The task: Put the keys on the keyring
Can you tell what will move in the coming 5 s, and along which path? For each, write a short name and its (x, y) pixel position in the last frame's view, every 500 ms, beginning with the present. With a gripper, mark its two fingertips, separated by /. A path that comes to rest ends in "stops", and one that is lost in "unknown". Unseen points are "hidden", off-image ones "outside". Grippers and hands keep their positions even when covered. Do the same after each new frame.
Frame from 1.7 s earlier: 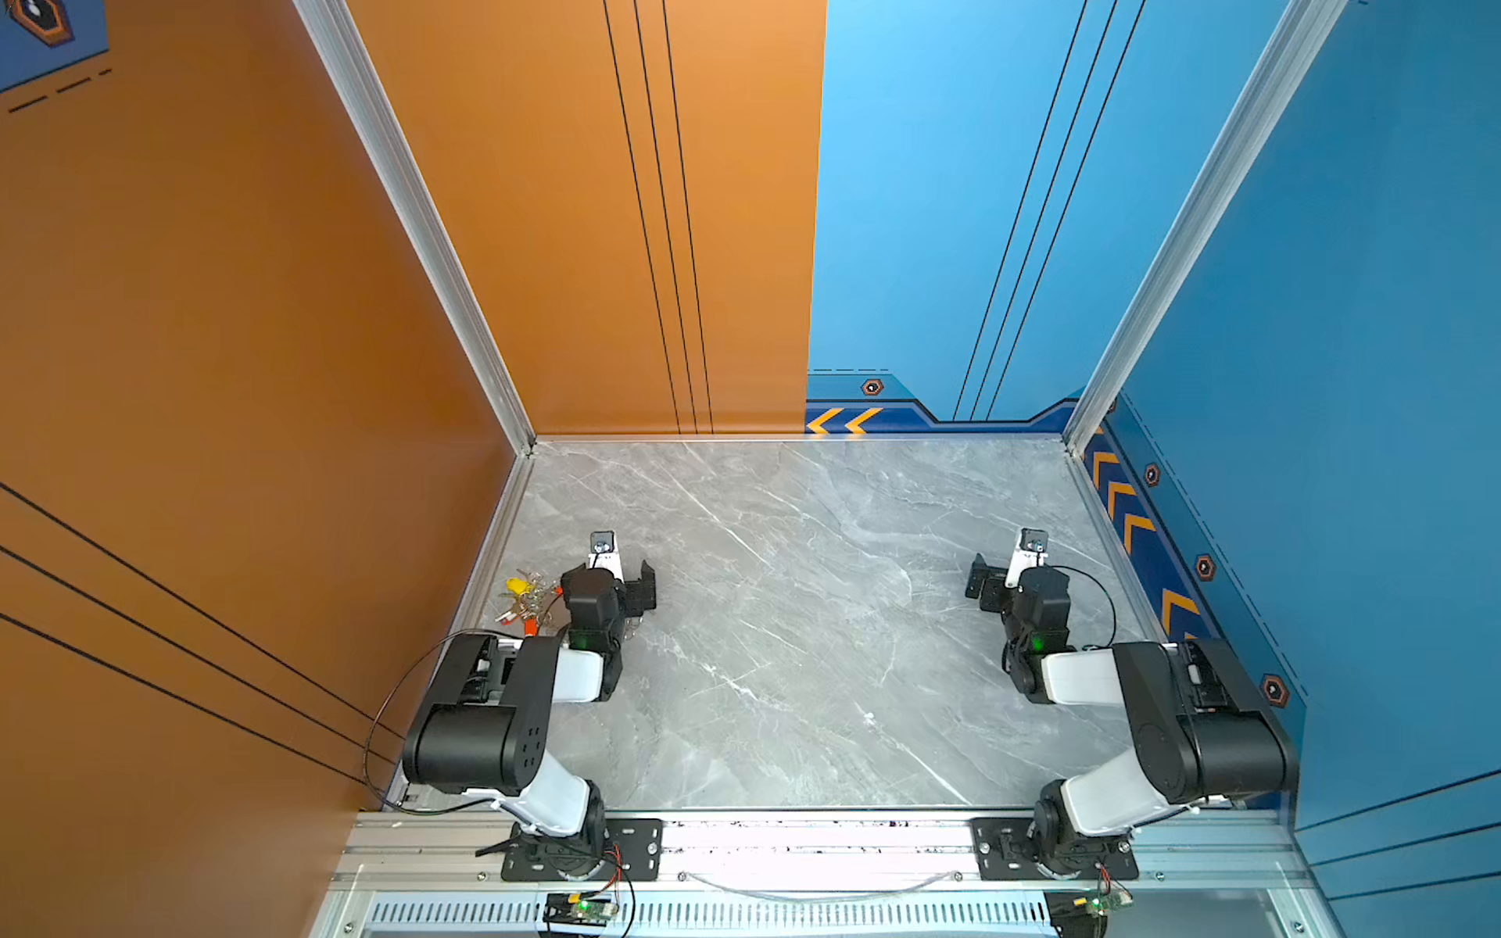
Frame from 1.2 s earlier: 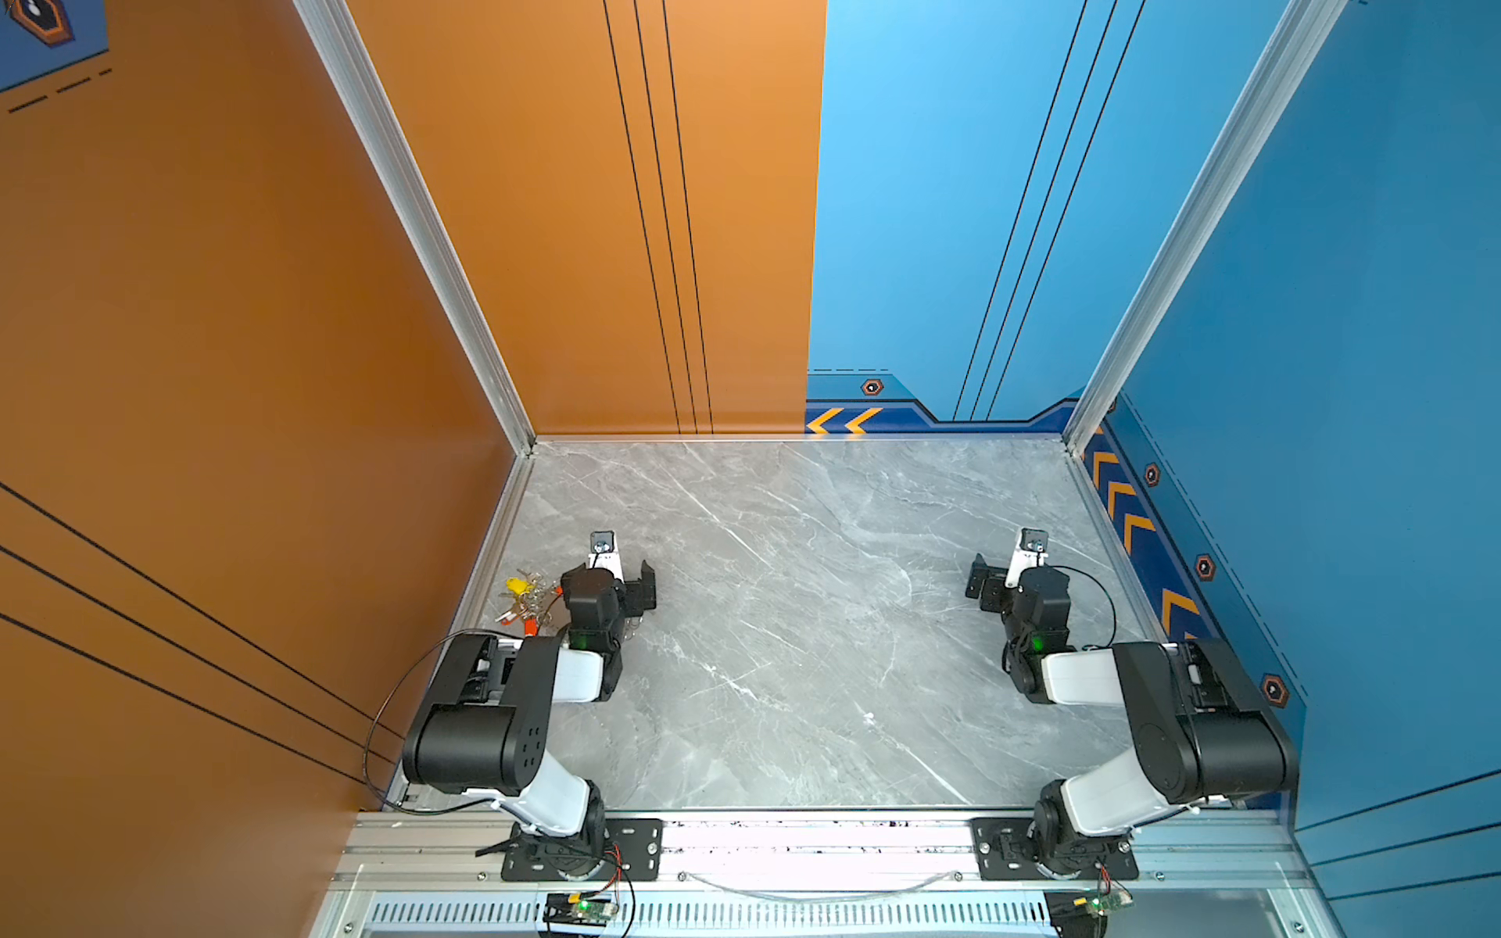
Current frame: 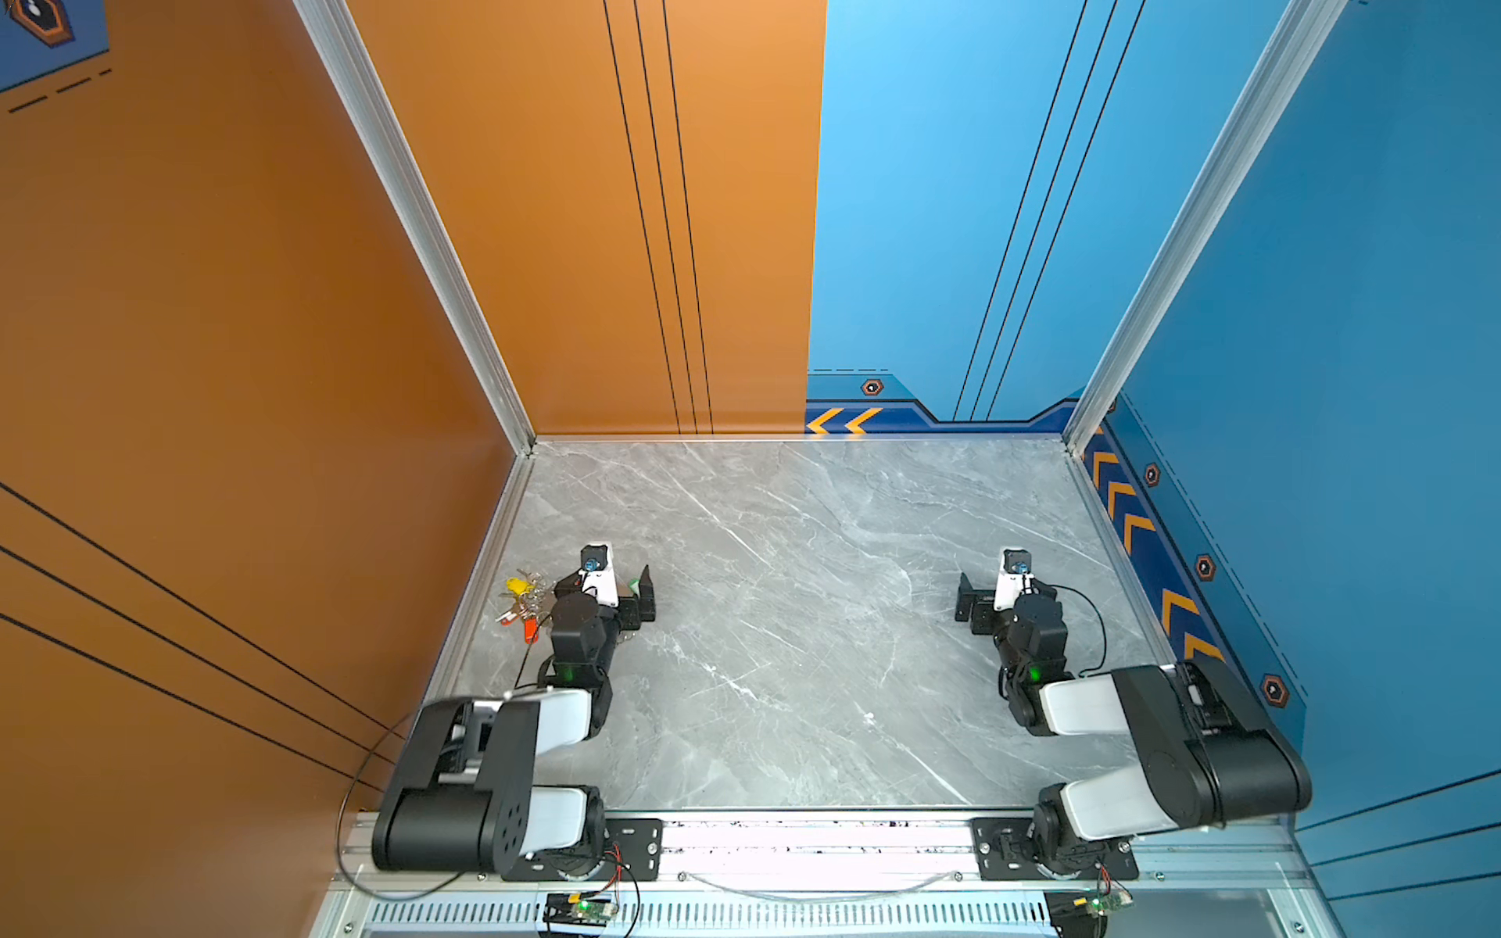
large metal keyring with coloured key tags: (563, 614) (571, 614) (579, 614) (657, 615) (778, 618) (840, 643) stops
key with green tag: (633, 589) (638, 595) (643, 602) hidden hidden (755, 549) hidden hidden hidden hidden hidden
robot's left gripper: (590, 567)/(647, 568) (566, 551)/(616, 518) (598, 599)/(636, 559) (642, 597)/(684, 565) (824, 620)/(876, 611) (820, 619)/(875, 611) (772, 549)/(817, 535) (778, 547)/(823, 535) (763, 568)/(809, 559) (758, 627)/(811, 623) (775, 620)/(821, 614)
robot's right gripper: (964, 575)/(1022, 576) (963, 523)/(1021, 529) (942, 557)/(988, 572) (934, 561)/(981, 575) (947, 563)/(997, 579) (971, 558)/(1025, 577) (967, 558)/(1021, 578) (966, 560)/(1019, 580) (965, 562)/(1018, 582) (953, 571)/(1007, 590) (892, 609)/(936, 620)

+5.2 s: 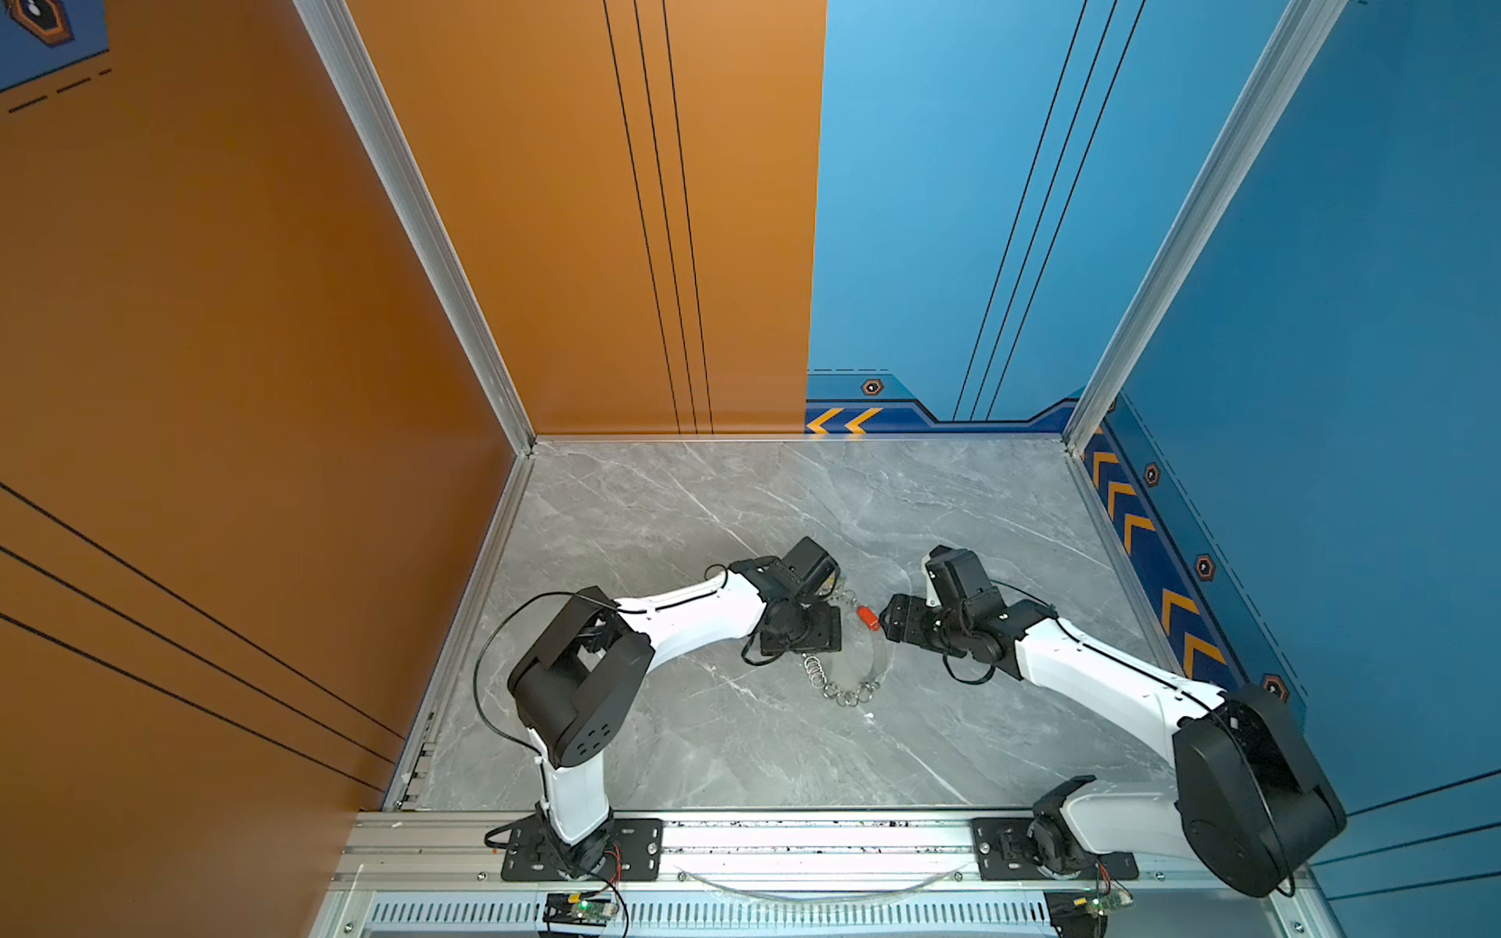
large metal keyring with coloured key tags: (840, 643) (840, 643) (840, 643) (840, 643) (842, 647) (839, 645) (838, 642) (840, 639) (842, 636) (845, 647) (840, 685)
robot's left gripper: (793, 644)/(837, 641) (794, 653)/(831, 649) (733, 614)/(767, 602) (699, 623)/(732, 609) (692, 617)/(723, 601) (692, 620)/(723, 603) (693, 620)/(724, 603) (693, 620)/(724, 603) (692, 621)/(724, 603) (693, 624)/(725, 606) (700, 631)/(732, 615)
robot's right gripper: (882, 619)/(922, 630) (867, 643)/(893, 651) (839, 619)/(863, 622) (804, 604)/(823, 604) (788, 630)/(803, 627) (803, 605)/(822, 603) (806, 608)/(823, 605) (806, 599)/(824, 595) (812, 589)/(820, 587) (802, 611)/(804, 610) (791, 665)/(808, 654)

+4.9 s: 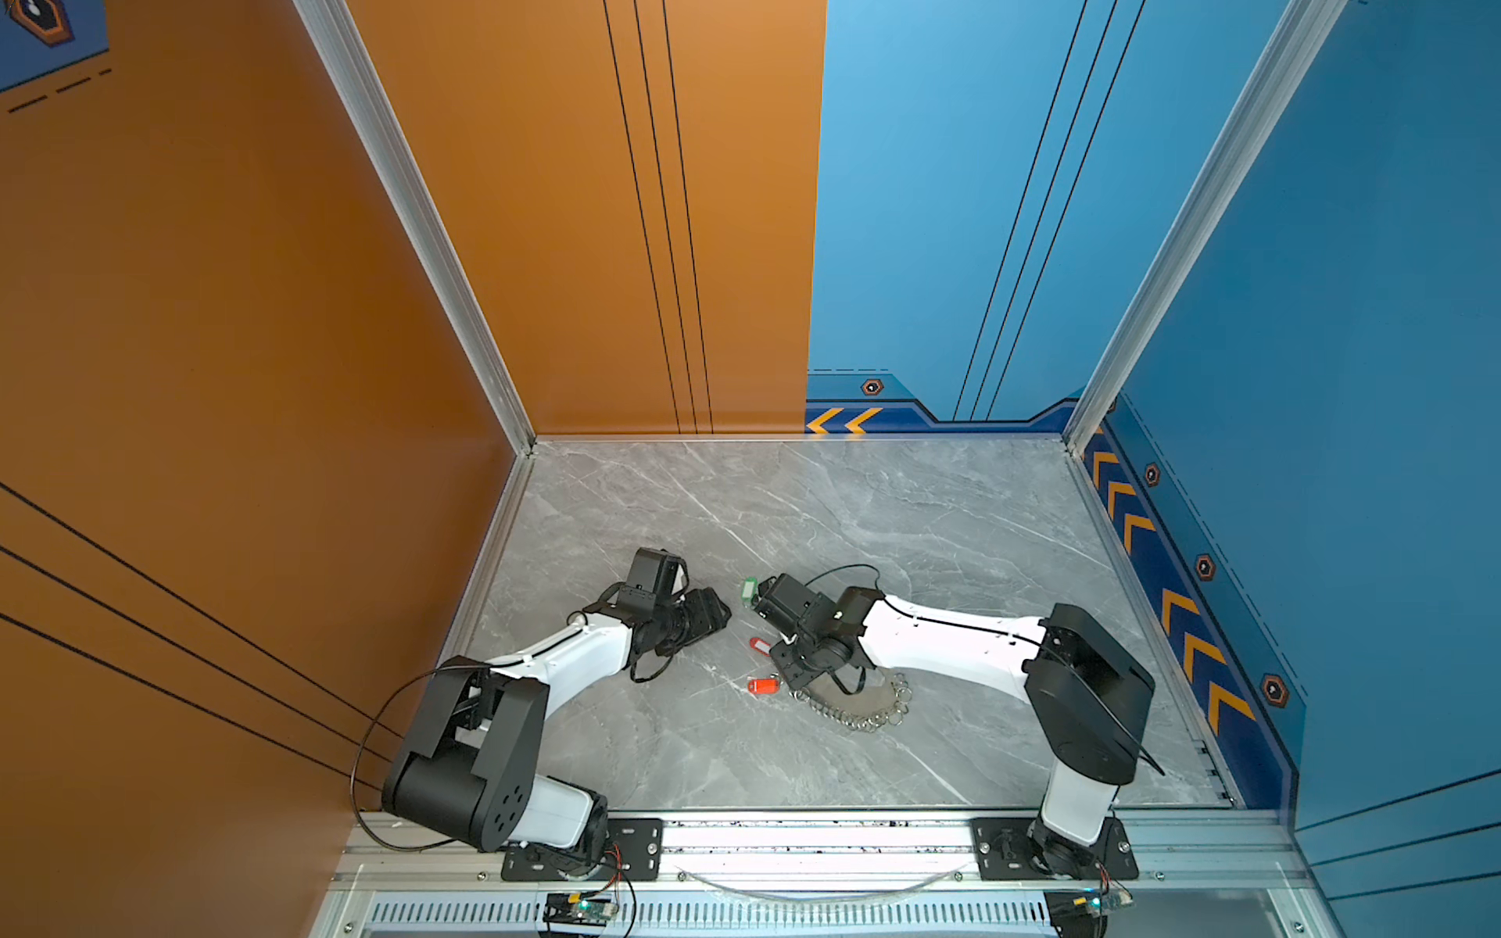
large metal keyring with coloured key tags: (840, 685) (844, 685) (847, 685) (856, 685) (856, 685) (856, 685) (849, 673) (828, 648) (813, 637) stops
robot's left gripper: (698, 630)/(730, 614) (703, 637)/(735, 622) (702, 637)/(735, 622) (702, 637)/(735, 622) (704, 639)/(737, 624) (704, 640)/(738, 625) (705, 638)/(738, 624) (738, 609)/(767, 609) (769, 617)/(792, 626) (781, 611)/(797, 622) (788, 617)/(801, 628)
robot's right gripper: (788, 664)/(802, 655) (782, 689)/(797, 676) (788, 676)/(798, 667) (801, 661)/(806, 657) (807, 658)/(811, 655) (810, 661)/(815, 657) (812, 649)/(812, 648) (813, 613)/(814, 613) stops

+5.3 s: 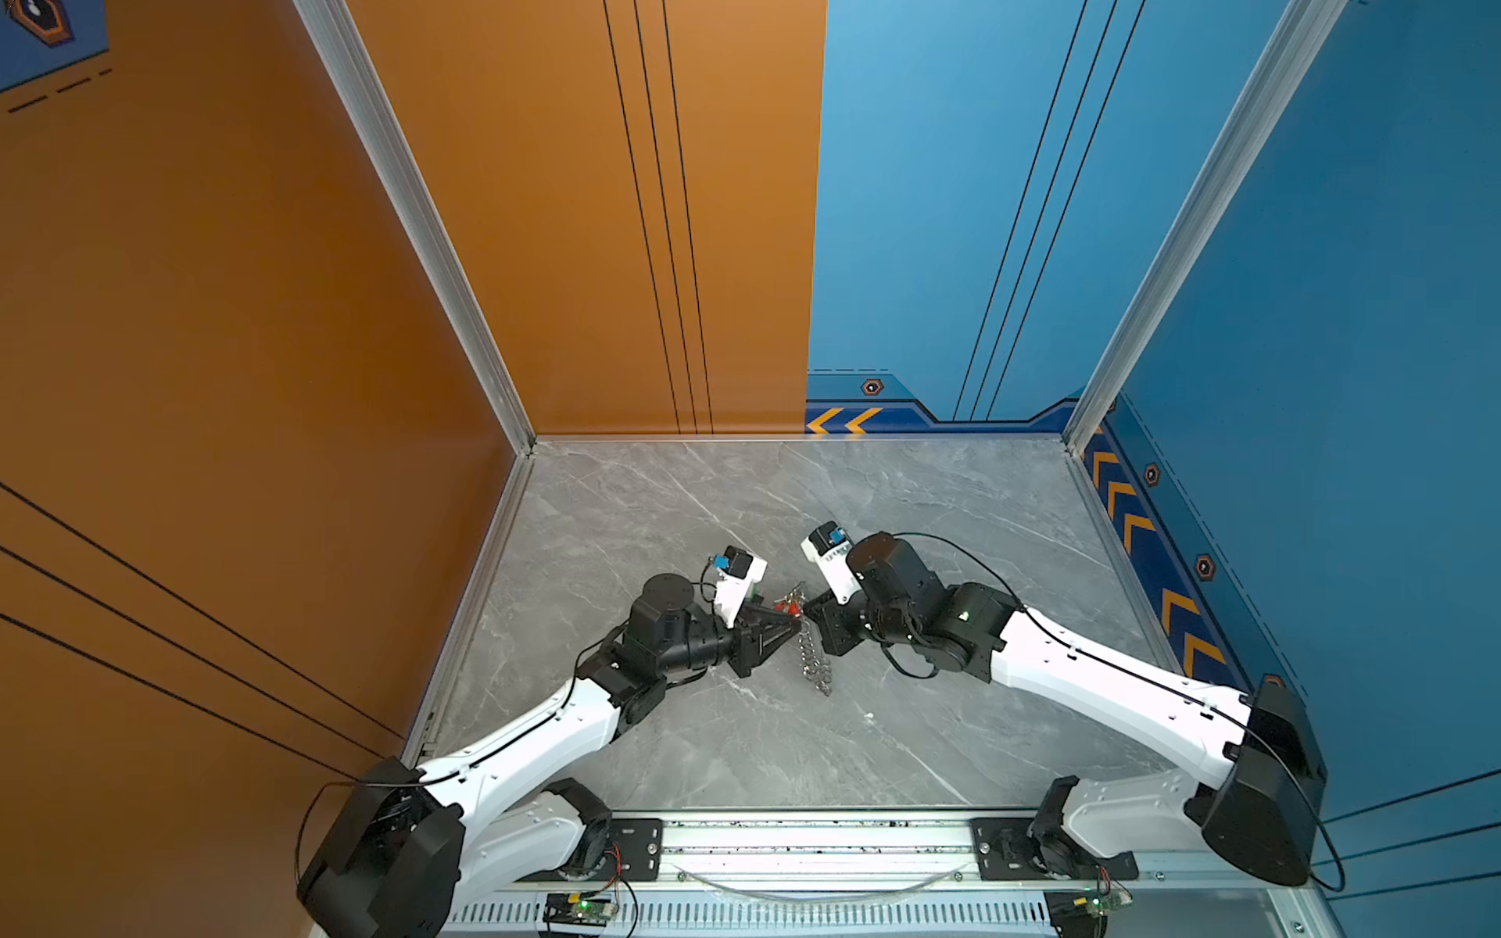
large metal keyring with coloured key tags: (811, 640) (816, 638) (811, 654) (802, 619) (821, 634) (839, 643) (838, 664) (826, 680) stops
robot's left gripper: (793, 621)/(800, 627) (797, 622)/(798, 623) (803, 620)/(804, 620) (794, 606)/(795, 606) (804, 613)/(805, 613) (818, 620)/(819, 621) (826, 641)/(826, 642) stops
robot's right gripper: (806, 609)/(806, 609) (806, 611)/(807, 610) (811, 604)/(820, 599) (827, 608)/(850, 596) (832, 625)/(854, 598) (847, 620)/(856, 603) (835, 629)/(838, 620) (832, 641)/(834, 634) (832, 648)/(835, 637) (836, 652)/(840, 638) (828, 654)/(829, 647)

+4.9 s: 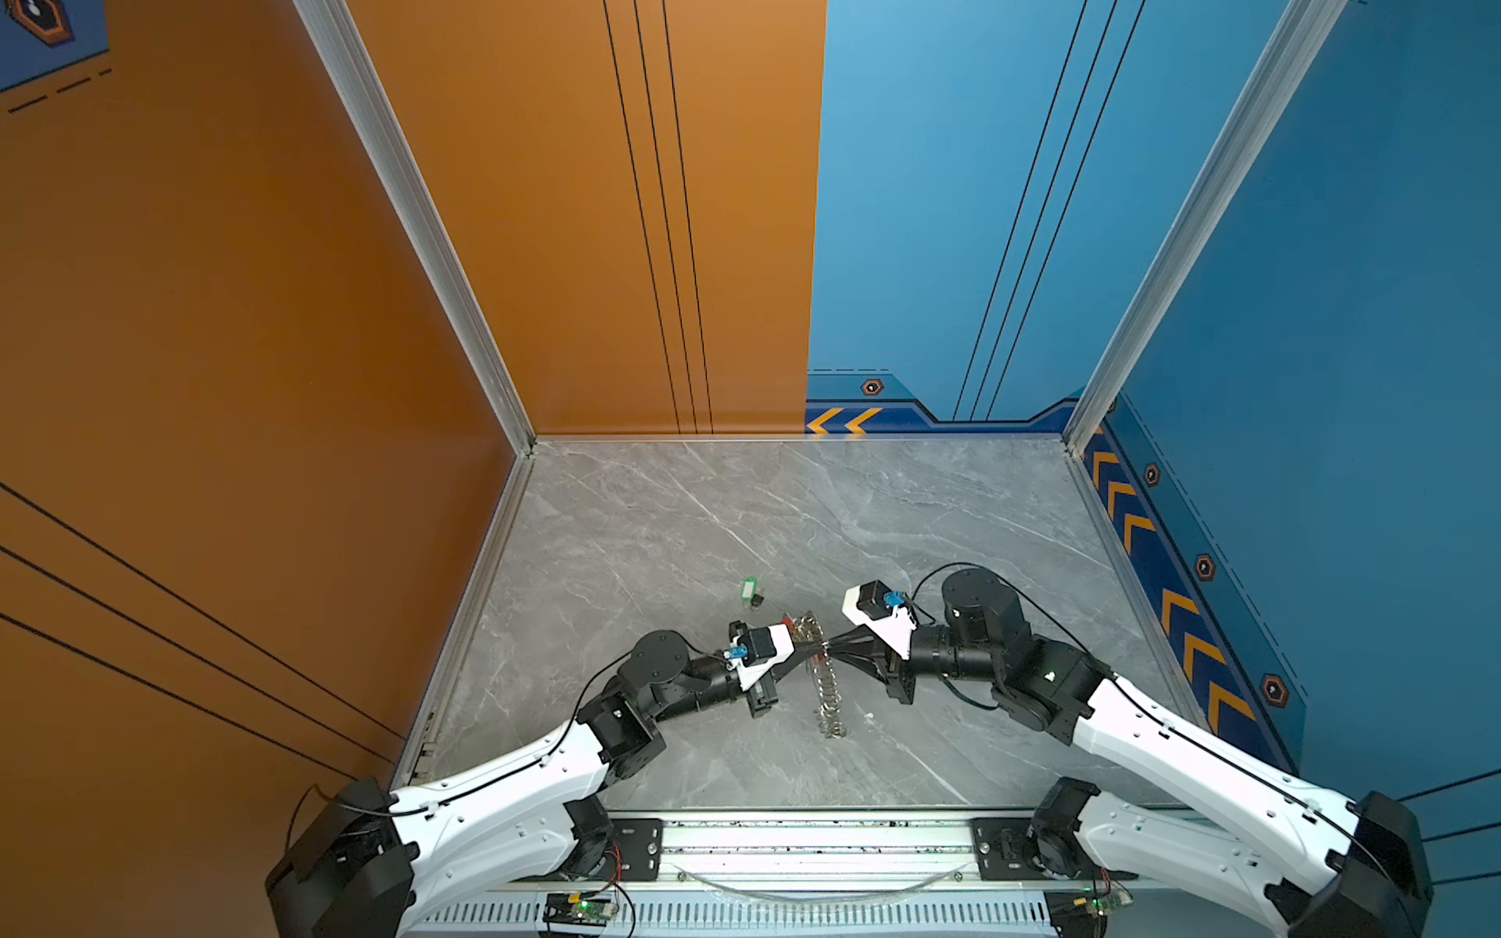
large metal keyring with coloured key tags: (821, 675) (831, 680) (840, 686) (827, 689) (825, 689) (835, 710) (837, 712) (837, 707) (839, 703) (850, 700) (835, 696)
robot's right gripper: (829, 653)/(830, 646) (842, 646)/(847, 630) (837, 653)/(840, 639) (835, 658)/(835, 653) (837, 649)/(837, 648) (836, 670)/(836, 669) (837, 670)/(837, 669) (842, 661)/(842, 661) (839, 663)/(839, 662) (836, 664)/(836, 663) (859, 654)/(867, 625)

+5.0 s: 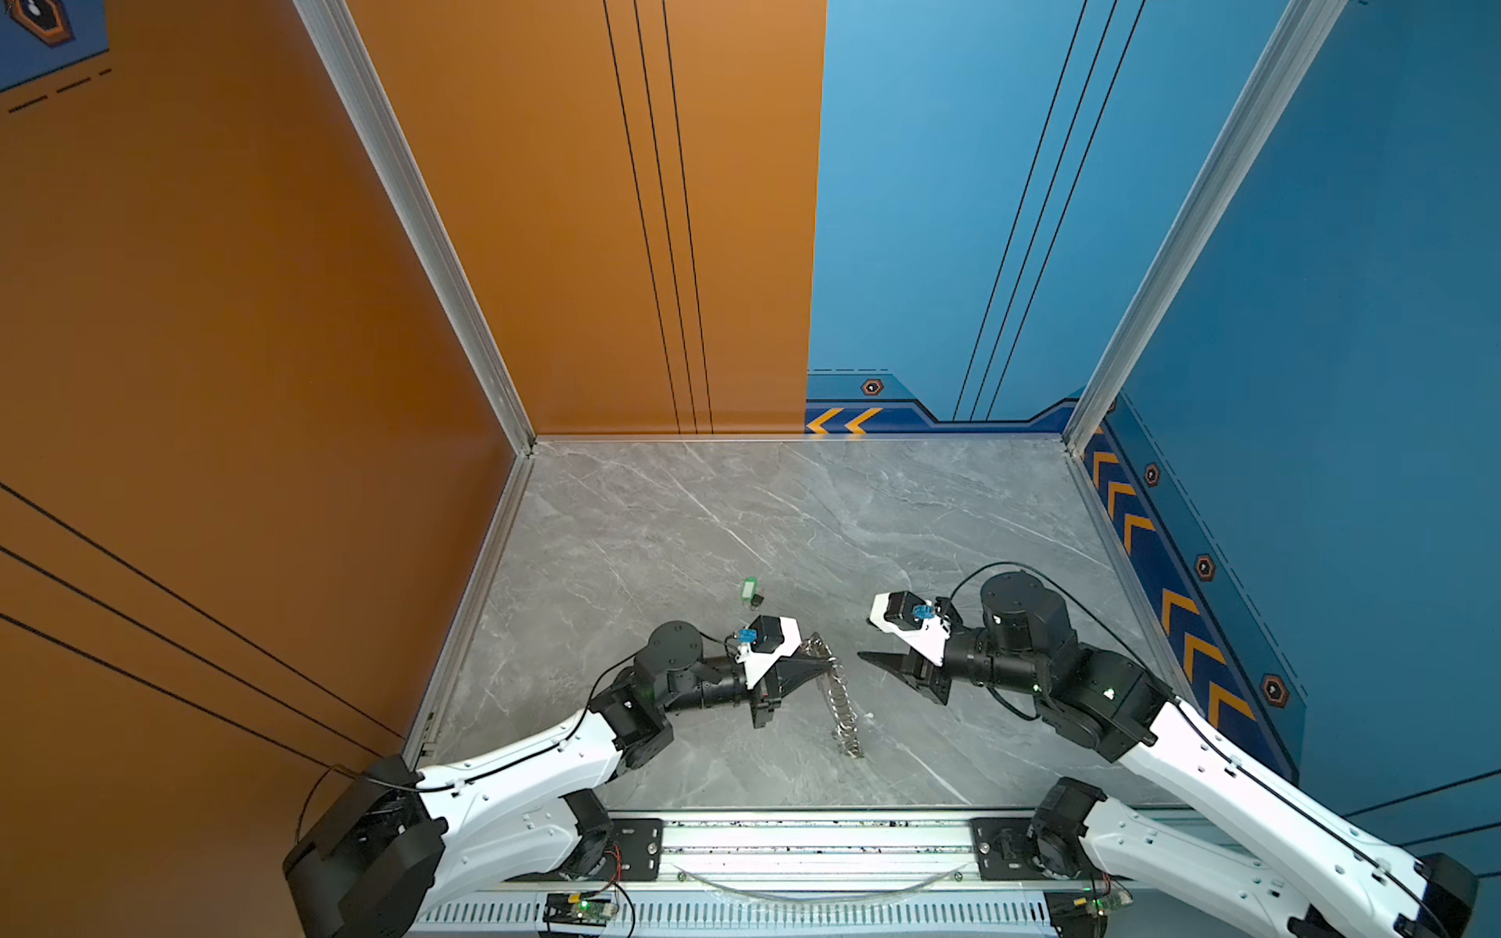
robot's right gripper: (859, 654)/(867, 625) (840, 655)/(841, 646) (842, 657)/(844, 647) (850, 662)/(851, 649) (843, 663)/(844, 655) (842, 661)/(842, 660) (849, 660)/(850, 659) (843, 662)/(843, 661) (843, 663)/(843, 662) (866, 648)/(871, 626) (854, 665)/(858, 645)

